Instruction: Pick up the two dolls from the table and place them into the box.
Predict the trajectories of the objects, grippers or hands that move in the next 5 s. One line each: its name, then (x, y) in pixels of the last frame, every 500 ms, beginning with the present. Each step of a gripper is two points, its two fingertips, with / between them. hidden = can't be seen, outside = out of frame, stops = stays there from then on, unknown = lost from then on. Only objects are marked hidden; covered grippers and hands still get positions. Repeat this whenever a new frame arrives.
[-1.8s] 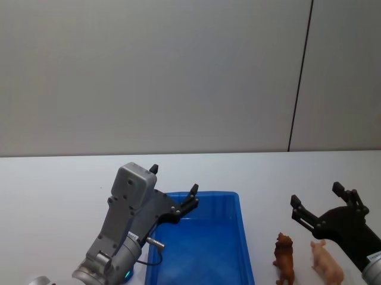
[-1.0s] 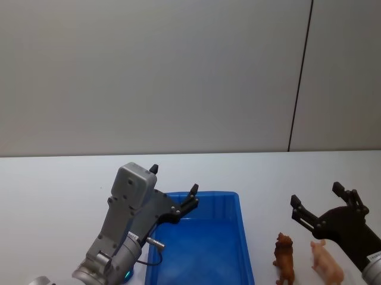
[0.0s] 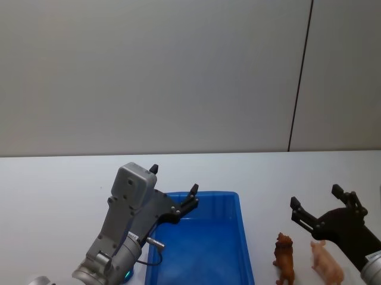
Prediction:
pink toy pig: (327, 264) (327, 264) (327, 264) (326, 261) (324, 258) (321, 255) (303, 226) (268, 211) (214, 241) (196, 253) (187, 258)
robot's right gripper: (293, 202)/(333, 189) (301, 215)/(339, 205) (311, 238)/(349, 229) (312, 258)/(349, 249) (311, 268)/(334, 262) (312, 261)/(325, 257) (297, 234)/(311, 229) (259, 217)/(271, 210) (212, 225)/(226, 215) (195, 232)/(221, 213) (214, 226)/(245, 207)

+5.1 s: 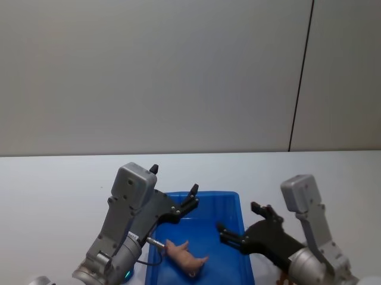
brown toy lion: (285, 259) (285, 259) (285, 259) (285, 259) (285, 259) (279, 251) (275, 222) (257, 202) (206, 239) (195, 238) (195, 238)
robot's right gripper: (219, 225)/(252, 207) (254, 237)/(291, 223) (268, 257)/(306, 245) (269, 270)/(305, 261) (274, 273)/(294, 269) (277, 265)/(288, 262) (277, 237)/(288, 233) (256, 219)/(266, 213) (221, 226)/(238, 215) (212, 229)/(243, 210) (241, 223)/(275, 208)

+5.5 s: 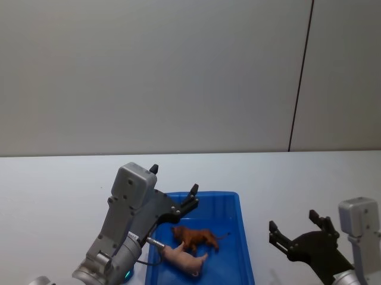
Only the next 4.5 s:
rounded blue toy: (121, 267) (121, 267) (121, 267) (121, 267) (121, 267) (121, 267) (121, 267) (118, 267) (132, 241) (145, 215)
robot's left gripper: (155, 165)/(193, 184) (146, 169)/(185, 187) (124, 182)/(163, 198) (106, 203)/(144, 217) (96, 224)/(133, 236) (95, 235)/(131, 248) (107, 245)/(131, 254) (113, 250)/(123, 254) (117, 232)/(125, 235) (137, 199)/(143, 202)
robot's right gripper: (271, 225)/(309, 214) (283, 227)/(322, 217) (287, 228)/(326, 218) stops

